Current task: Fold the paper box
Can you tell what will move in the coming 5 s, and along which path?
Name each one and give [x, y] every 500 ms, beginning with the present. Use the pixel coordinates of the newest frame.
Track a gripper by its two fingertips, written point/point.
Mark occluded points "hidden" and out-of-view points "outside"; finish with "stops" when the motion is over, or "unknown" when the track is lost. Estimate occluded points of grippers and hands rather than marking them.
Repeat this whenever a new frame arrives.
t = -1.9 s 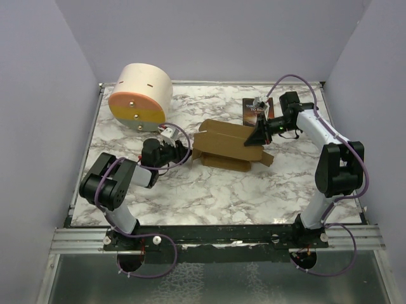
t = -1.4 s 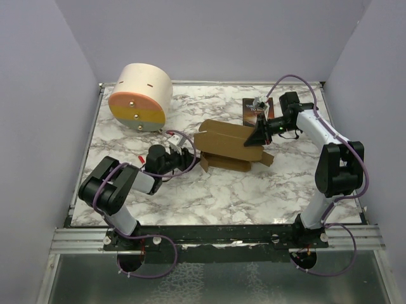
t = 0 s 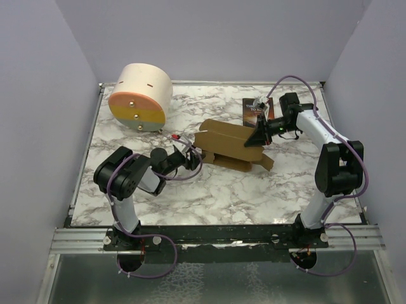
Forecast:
brown cardboard box: [230, 146] [229, 146] [228, 146] [228, 146] [226, 147] [226, 147] [225, 146] [225, 145] [225, 142] [228, 144] [232, 155]
robot's left gripper: [197, 146]/[205, 155] [200, 146]/[209, 154] [200, 151]/[207, 156] [198, 150]/[206, 154] [201, 152]/[202, 152] [197, 153]/[203, 156] [197, 150]/[203, 153] [201, 149]/[201, 149] [200, 144]/[201, 144] [204, 150]/[205, 151] [205, 163]/[205, 164]
robot's right gripper: [244, 145]/[244, 144] [243, 146]/[243, 145] [243, 147]/[243, 146] [242, 147]/[242, 146] [241, 148]/[241, 147] [241, 148]/[241, 147] [241, 148]/[241, 147] [240, 147]/[240, 147] [239, 140]/[239, 140] stops

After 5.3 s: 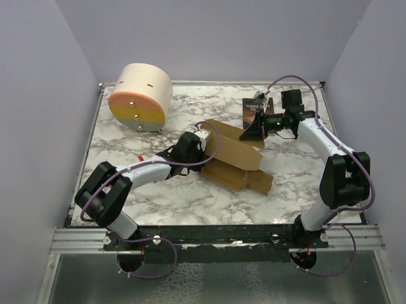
brown cardboard box: [233, 156] [232, 158] [230, 160] [230, 159] [230, 159] [230, 159] [229, 159] [228, 160] [228, 160] [227, 161] [221, 166]
robot's left gripper: [204, 164]/[204, 165] [202, 164]/[205, 166] [201, 162]/[202, 162] [199, 161]/[202, 162] [198, 164]/[201, 166] [197, 165]/[197, 165] [187, 155]/[205, 161] [182, 136]/[195, 143] [198, 136]/[203, 143] [208, 145]/[208, 145] [201, 154]/[201, 154]

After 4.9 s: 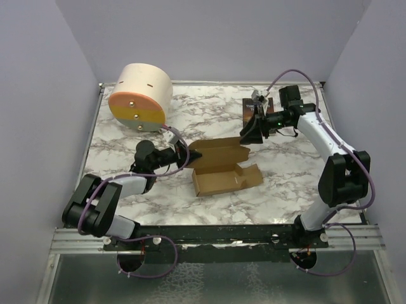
brown cardboard box: [221, 167] [219, 162] [217, 158] [216, 157] [217, 157] [217, 156] [221, 153] stops
robot's right gripper: [240, 141]/[240, 134] [249, 162]/[253, 147] [249, 151]/[257, 141] [248, 148]/[255, 141] [249, 147]/[255, 141] [250, 144]/[250, 143] [252, 139]/[252, 138] [249, 148]/[249, 147] [245, 151]/[246, 148] [243, 153]/[243, 151] [244, 150]/[244, 149]

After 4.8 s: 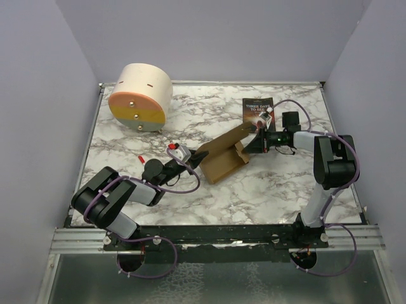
robot's right gripper: [243, 151]/[243, 150] [244, 148]/[245, 147] [242, 150]/[245, 145] [241, 152]/[246, 146] [239, 154]/[242, 150] [238, 155]/[240, 152] [238, 152]/[239, 151] [239, 151]/[242, 147] [239, 148]/[242, 145] [238, 151]/[245, 142] [235, 158]/[246, 143]

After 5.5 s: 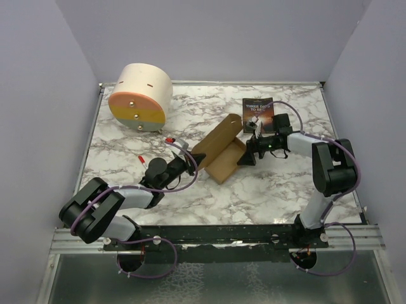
brown cardboard box: [221, 149] [226, 144] [225, 145] [223, 152] [221, 153] [220, 154] [222, 155] [222, 156] [222, 155] [225, 162] [224, 162]
robot's left gripper: [206, 154]/[206, 154] [206, 151]/[207, 151] [205, 154]/[206, 154] [204, 155]/[205, 156] [202, 147]/[212, 153] [206, 139]/[212, 141] [209, 135]/[210, 135] [209, 141]/[209, 140] [213, 146]/[213, 146] [223, 156]/[223, 156] [220, 159]/[221, 159]
robot's right gripper: [238, 163]/[244, 153] [249, 159]/[254, 141] [251, 159]/[256, 143] [254, 162]/[258, 144] [255, 162]/[258, 149] [255, 162]/[257, 154] [254, 162]/[256, 155] [252, 163]/[252, 161] [249, 165]/[249, 163] [247, 163]/[248, 161] [249, 160]/[250, 157]

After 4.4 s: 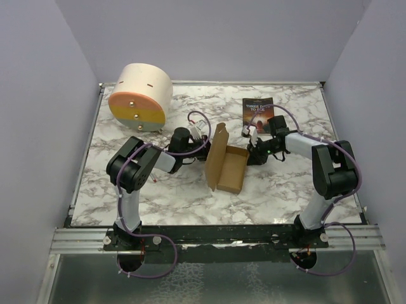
brown cardboard box: [226, 161] [224, 162] [227, 162] [228, 163] [226, 162] [226, 162] [227, 158] [228, 154] [228, 154] [229, 153] [231, 151]
robot's left gripper: [222, 155]/[222, 155] [221, 158]/[222, 158] [220, 156]/[221, 156] [223, 152]/[224, 152] [217, 153]/[219, 153] [213, 165]/[214, 165] [221, 163]/[222, 163] [201, 160]/[204, 160] [184, 155]/[189, 155] [181, 157]/[186, 158] [181, 157]/[186, 158]
robot's right gripper: [247, 164]/[248, 162] [248, 160]/[249, 157] [251, 159]/[252, 156] [245, 158]/[246, 155] [250, 156]/[251, 151] [247, 174]/[246, 169] [246, 177]/[245, 172] [251, 158]/[254, 142] [241, 148]/[246, 133] [242, 148]/[245, 138] [243, 143]/[244, 142]

